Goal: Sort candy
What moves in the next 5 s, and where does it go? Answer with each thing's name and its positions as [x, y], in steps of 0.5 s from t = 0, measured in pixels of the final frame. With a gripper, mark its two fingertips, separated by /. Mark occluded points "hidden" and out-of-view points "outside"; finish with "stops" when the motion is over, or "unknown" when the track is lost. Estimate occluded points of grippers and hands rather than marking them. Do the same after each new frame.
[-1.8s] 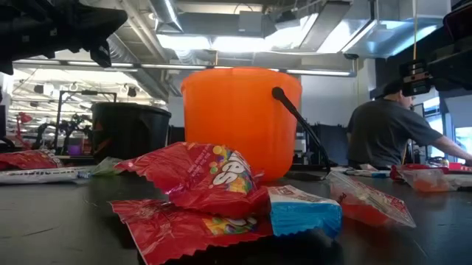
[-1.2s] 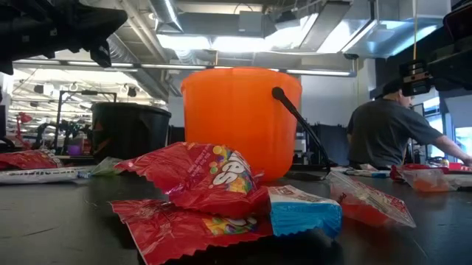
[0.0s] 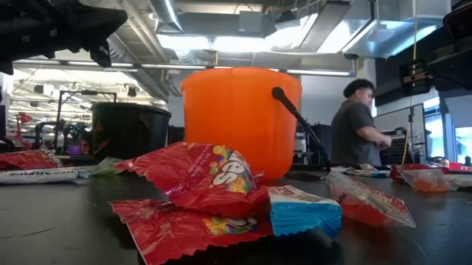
left gripper: [127, 15]/[124, 18] [127, 15]/[124, 18] [127, 15]/[124, 18] [127, 15]/[124, 18] [127, 15]/[124, 18] [127, 15]/[124, 18] outside outside [134, 43]/[131, 45] [88, 98]/[96, 100] [54, 145]/[69, 144]

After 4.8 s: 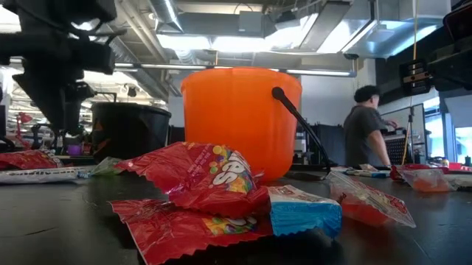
red Skittles packet: [27, 161] [26, 161] [25, 162] [68, 120] [110, 77] [167, 48] [221, 32] hidden hidden hidden hidden
left gripper: [60, 131]/[75, 133] [47, 163]/[61, 160] [52, 169]/[57, 167] [87, 123]/[92, 121] [123, 78]/[126, 75] [176, 46]/[179, 43] [230, 32]/[233, 29] [217, 45]/[221, 40] [167, 65]/[172, 62] [120, 124]/[127, 121] [110, 164]/[126, 159]

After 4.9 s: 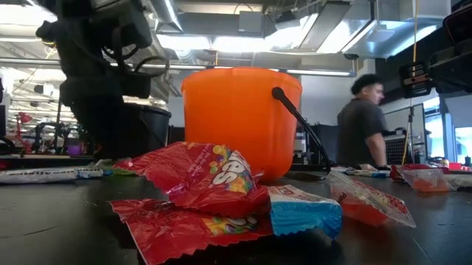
green candy in clear wrapper: [115, 166] [118, 167] [116, 153] [119, 110] [108, 46] hidden hidden hidden hidden hidden hidden
left gripper: [111, 162]/[129, 157] [105, 170]/[112, 167] [102, 157]/[107, 154] [104, 112]/[109, 110] [90, 40]/[95, 38] outside outside outside [85, 66]/[91, 63] [107, 125]/[112, 121] [98, 154]/[104, 151]

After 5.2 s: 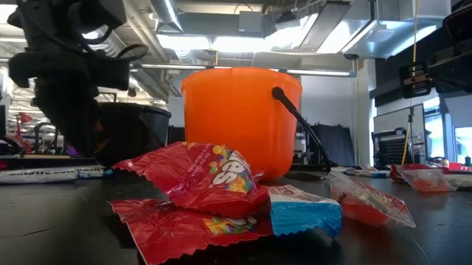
small blue and white candy bar: [88, 173] [88, 173] [87, 173] [85, 172] [101, 118] [133, 65] [128, 71] hidden hidden hidden hidden
left gripper: [87, 158]/[94, 154] [73, 169]/[83, 166] [66, 174]/[76, 171] [65, 173]/[72, 171] [93, 119]/[97, 116] [135, 64]/[139, 61] [130, 74]/[133, 71] [121, 78]/[124, 74] [81, 82]/[85, 78] [32, 96]/[36, 92] [18, 128]/[20, 123]

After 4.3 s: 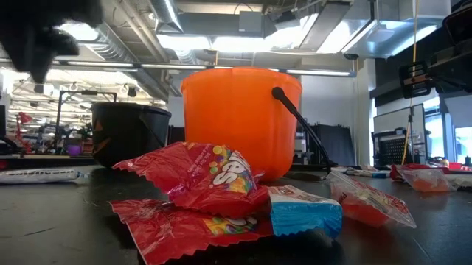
left gripper: [38, 84]/[42, 80] [24, 115]/[26, 111] [9, 147]/[11, 141] [1, 166]/[6, 160] [2, 163]/[14, 158] [4, 157]/[13, 153] outside outside outside outside outside

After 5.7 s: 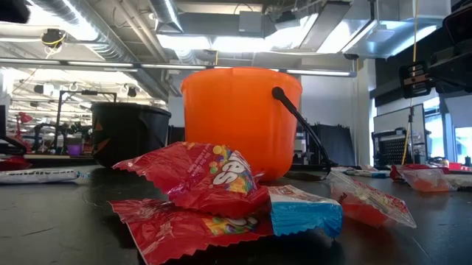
pink bucket: hidden [27, 74] [11, 78] hidden hidden hidden hidden hidden hidden hidden hidden
left gripper: outside outside outside outside outside outside outside outside [0, 135]/[13, 132] [3, 148]/[15, 144] [6, 163]/[18, 160]

